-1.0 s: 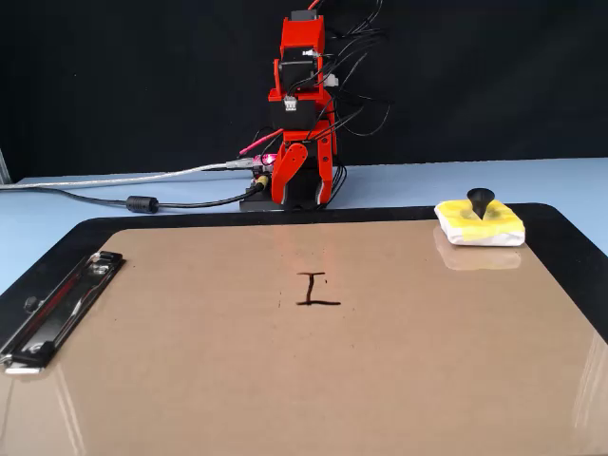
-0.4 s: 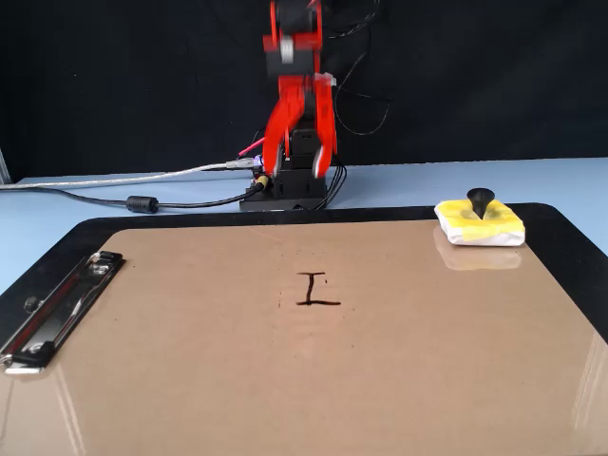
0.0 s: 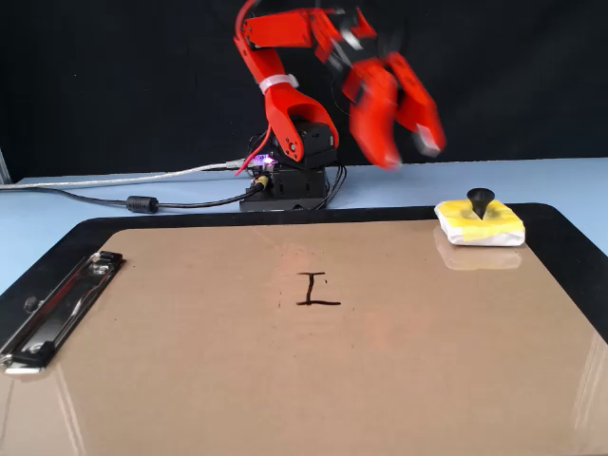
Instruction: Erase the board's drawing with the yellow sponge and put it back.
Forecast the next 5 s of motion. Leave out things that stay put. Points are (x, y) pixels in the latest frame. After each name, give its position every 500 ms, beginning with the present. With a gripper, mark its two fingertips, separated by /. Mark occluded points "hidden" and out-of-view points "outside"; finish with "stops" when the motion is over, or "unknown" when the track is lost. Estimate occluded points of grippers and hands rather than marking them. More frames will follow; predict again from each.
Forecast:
yellow sponge with black knob: (480, 220) (480, 220) (482, 222) (485, 219) (403, 174) (302, 214) (302, 254) (301, 264) (304, 287) (326, 281) (324, 255)
red robot gripper: (393, 168)/(434, 155) (462, 208)/(494, 185) (472, 225)/(500, 200) (485, 221)/(500, 201) (394, 173)/(425, 159) (283, 206)/(317, 207) (284, 248)/(316, 249) (283, 259)/(314, 260) (285, 285)/(318, 285) (310, 279)/(344, 278) (309, 254)/(340, 253)

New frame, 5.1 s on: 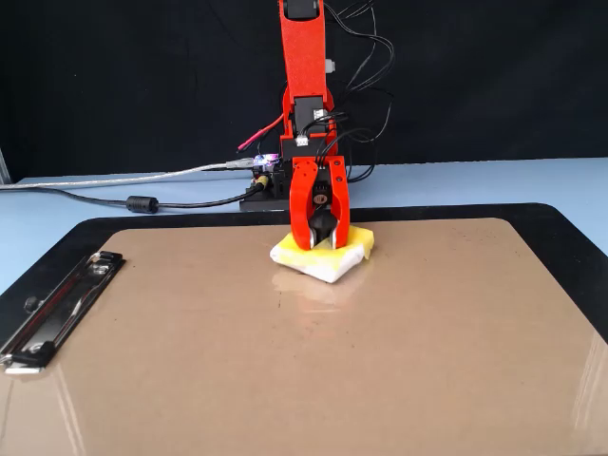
yellow sponge with black knob: (322, 249) (287, 258) (307, 241) (304, 241) (288, 253) (293, 262) (297, 271) (352, 252) (419, 226) (485, 200) (488, 214)
red robot gripper: (308, 249)/(337, 247) (267, 253)/(297, 253) (290, 239)/(320, 238) (287, 238)/(316, 238) (268, 249)/(296, 250) (273, 257)/(303, 258) (278, 265)/(310, 266) (338, 249)/(367, 244) (412, 226)/(436, 214) (485, 203)/(504, 184) (417, 184)/(447, 172)

